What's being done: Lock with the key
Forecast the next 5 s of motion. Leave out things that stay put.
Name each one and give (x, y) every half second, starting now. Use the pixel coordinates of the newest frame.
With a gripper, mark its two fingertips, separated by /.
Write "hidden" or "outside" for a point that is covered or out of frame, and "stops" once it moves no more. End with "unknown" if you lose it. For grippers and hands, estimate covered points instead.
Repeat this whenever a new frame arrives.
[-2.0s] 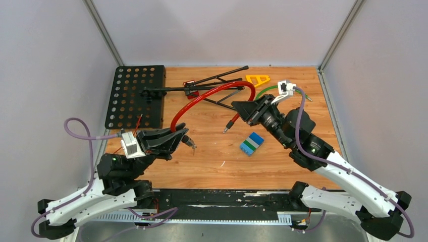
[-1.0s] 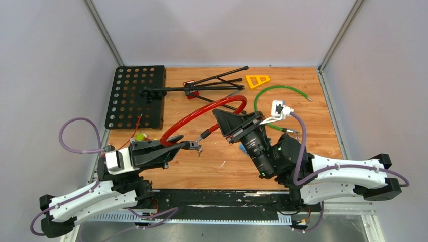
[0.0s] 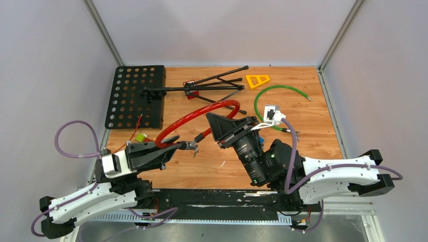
red cable lock: (197, 124) (198, 123) (200, 121) (203, 120) (206, 119) (206, 117) (204, 116) (201, 113) (193, 112) (187, 116) (193, 117)
small metal keys: (196, 152) (196, 152) (196, 153) (189, 153) (182, 154) (177, 153) (182, 151) (197, 146) (207, 142) (211, 141) (211, 143)
robot's left gripper: (181, 140)/(181, 141) (185, 139)/(186, 141) (185, 135)/(185, 137) (185, 131)/(186, 133) (191, 129)/(191, 130) (192, 124)/(193, 125) (189, 123)/(190, 125) (190, 126)/(191, 127) (190, 125)/(192, 128) (198, 128)/(199, 130) (198, 126)/(199, 128)
robot's right gripper: (209, 113)/(211, 113) (209, 113)/(211, 113) (208, 116)/(210, 116) (208, 118)/(210, 119) (209, 120)/(210, 122) (198, 126)/(200, 128) (198, 124)/(199, 125) (203, 114)/(206, 115) (201, 111)/(204, 111) (202, 113)/(206, 113) (207, 115)/(211, 115)

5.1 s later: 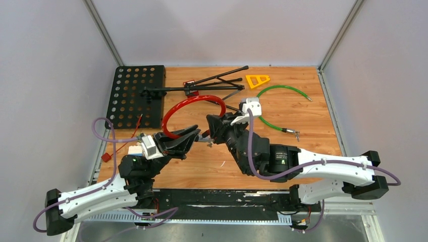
red cable lock: (194, 117) (203, 118) (209, 120) (220, 116) (238, 114) (246, 118) (246, 120) stops
small metal keys: (211, 143) (204, 152) (199, 156) (202, 161) (208, 158) (226, 161) (232, 165) (224, 163) (211, 159) (215, 165) (215, 165)
robot's left gripper: (199, 126)/(200, 128) (199, 124)/(200, 126) (201, 125)/(202, 127) (210, 130)/(213, 136) (208, 123)/(218, 145) (211, 131)/(220, 152) (216, 140)/(222, 159) (215, 142)/(220, 161) (215, 145)/(219, 162) (213, 144)/(217, 160) (214, 146)/(217, 158)
robot's right gripper: (208, 116)/(212, 116) (211, 123)/(214, 124) (220, 124)/(222, 125) (239, 110)/(243, 110) (262, 101)/(266, 100) (271, 100)/(275, 99) (267, 101)/(271, 100) (270, 100)/(274, 99) stops

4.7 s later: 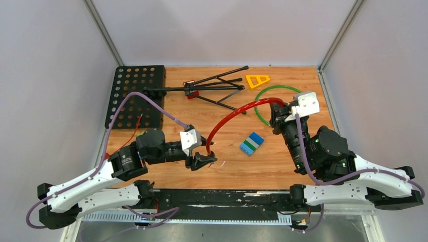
red cable lock: (242, 120) (243, 120) (242, 120) (243, 120) (241, 119) (234, 109) (235, 105) (223, 108) (218, 108) (227, 107) (224, 109)
small metal keys: (211, 164) (217, 165) (213, 161) (215, 165) (219, 153) (204, 149) (201, 150) (194, 154) (197, 153) (203, 156) (203, 158)
robot's left gripper: (214, 145)/(217, 159) (214, 146)/(217, 158) (215, 147)/(217, 156) (216, 151)/(216, 153) (214, 142)/(215, 144) (201, 121)/(202, 123) (203, 124)/(206, 128) (210, 133)/(217, 150) (207, 136)/(213, 153) (206, 142)/(211, 157) (204, 140)/(209, 155)
robot's right gripper: (271, 101)/(275, 100) (271, 101)/(275, 100) (271, 101)/(275, 100) (271, 101)/(275, 100) (264, 106)/(268, 106) (254, 104)/(257, 105) (257, 91)/(260, 91) (248, 86)/(252, 85) (246, 89)/(250, 88) (258, 85)/(263, 83) (252, 87)/(256, 85)

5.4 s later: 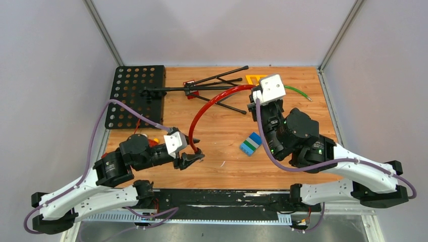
red cable lock: (220, 110) (222, 110) (221, 110) (220, 109) (218, 108) (213, 109) (206, 111) (202, 111) (200, 111) (201, 111) (206, 110)
small metal keys: (202, 159) (205, 158) (208, 155) (214, 147) (220, 139) (222, 136) (221, 136) stops
robot's left gripper: (201, 142)/(205, 155) (200, 143)/(204, 155) (202, 149)/(202, 149) (203, 144)/(203, 144) (205, 132)/(205, 132) (195, 129)/(195, 129) (192, 129)/(192, 129) (192, 129)/(192, 129) (192, 129)/(192, 129) stops
robot's right gripper: (253, 87)/(257, 86) (256, 87)/(260, 86) (256, 87)/(260, 86) (251, 88)/(255, 86) (245, 85)/(249, 84) (234, 88)/(237, 86) (222, 97)/(225, 95) (216, 100)/(219, 98) (215, 100)/(218, 99) (215, 101)/(217, 100) (221, 103)/(224, 103)

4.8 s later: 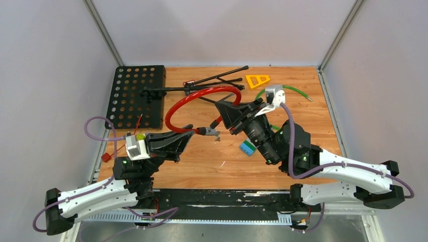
red cable lock: (203, 110) (213, 108) (217, 108) (224, 113) (225, 115) (223, 114) (216, 107) (206, 99) (195, 92) (187, 88) (187, 89)
small metal keys: (218, 137) (219, 137) (215, 138) (214, 142) (214, 143) (210, 143) (211, 139) (211, 135) (208, 130) stops
robot's left gripper: (194, 128)/(194, 128) (195, 125)/(195, 125) (199, 123)/(199, 123) (201, 123)/(201, 123) (204, 124)/(204, 124) (203, 123)/(203, 123) (202, 122)/(202, 122) (201, 123)/(201, 123) (193, 117)/(193, 117) (183, 114)/(183, 114) (184, 115)/(184, 115)
robot's right gripper: (217, 103)/(220, 102) (227, 105)/(230, 105) (229, 110)/(232, 111) (234, 119)/(235, 121) (231, 122)/(233, 124) (227, 123)/(228, 125) (224, 121)/(227, 124) (226, 119)/(233, 124) (229, 121)/(238, 117) (213, 137)/(220, 124) (203, 138)/(208, 126)

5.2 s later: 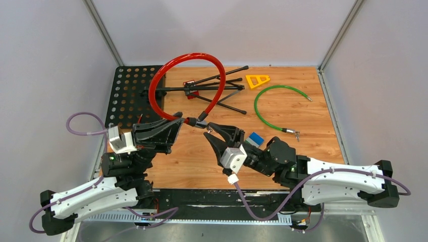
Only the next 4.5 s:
red cable lock: (188, 90) (185, 88) (189, 93) (194, 98) (197, 106) (203, 110) (209, 131) (204, 126) stops
small metal keys: (210, 130) (209, 126) (211, 130) (212, 134) (212, 141) (210, 143) (214, 148) (212, 143) stops
robot's left gripper: (184, 116)/(184, 116) (184, 116)/(184, 116) (186, 118)/(186, 118) (191, 126)/(191, 126) (193, 137)/(193, 137) (197, 139)/(197, 139) (195, 137)/(195, 137) (188, 133)/(188, 133) stops
robot's right gripper: (204, 133)/(208, 125) (206, 126)/(208, 121) (205, 129)/(207, 126) (207, 133)/(208, 131) (207, 144)/(207, 142) (206, 143)/(206, 141) (205, 153)/(208, 140) (214, 159)/(221, 133) (214, 141)/(223, 119) (216, 129)/(217, 126)

